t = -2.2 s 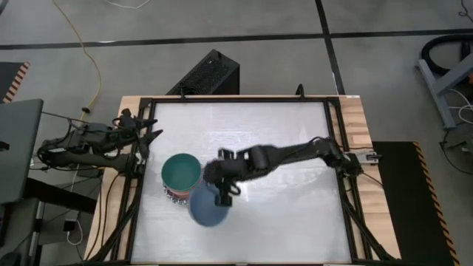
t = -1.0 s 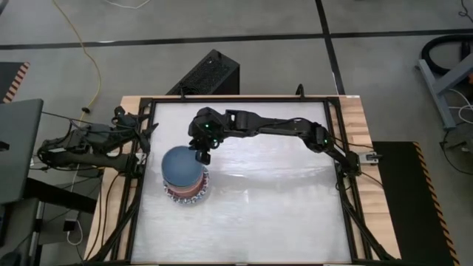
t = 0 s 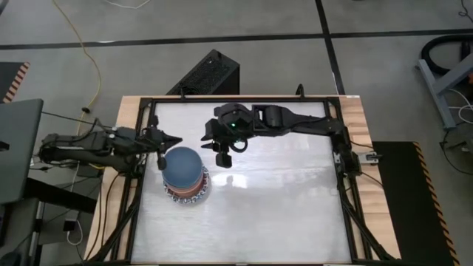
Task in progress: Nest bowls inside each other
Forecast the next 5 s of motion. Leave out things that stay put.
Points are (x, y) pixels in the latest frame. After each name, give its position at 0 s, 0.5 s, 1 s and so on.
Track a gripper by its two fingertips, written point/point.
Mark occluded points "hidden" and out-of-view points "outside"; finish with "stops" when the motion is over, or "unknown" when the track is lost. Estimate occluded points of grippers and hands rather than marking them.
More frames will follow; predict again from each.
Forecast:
robot's left gripper: (182, 139)/(182, 139) (188, 143)/(188, 143) (181, 142)/(181, 142) (157, 137)/(157, 137) (136, 131)/(136, 131) (138, 131)/(138, 131) (163, 146)/(163, 146) (175, 154)/(175, 154) (184, 162)/(184, 162) stops
robot's right gripper: (202, 147)/(202, 140) (205, 149)/(205, 142) (216, 155)/(215, 149) (244, 179)/(242, 173) (277, 164)/(275, 156) (301, 147)/(300, 139) (312, 149)/(311, 143) (308, 154)/(306, 148) (300, 161)/(299, 155) (298, 164)/(297, 158) (297, 166)/(296, 160)

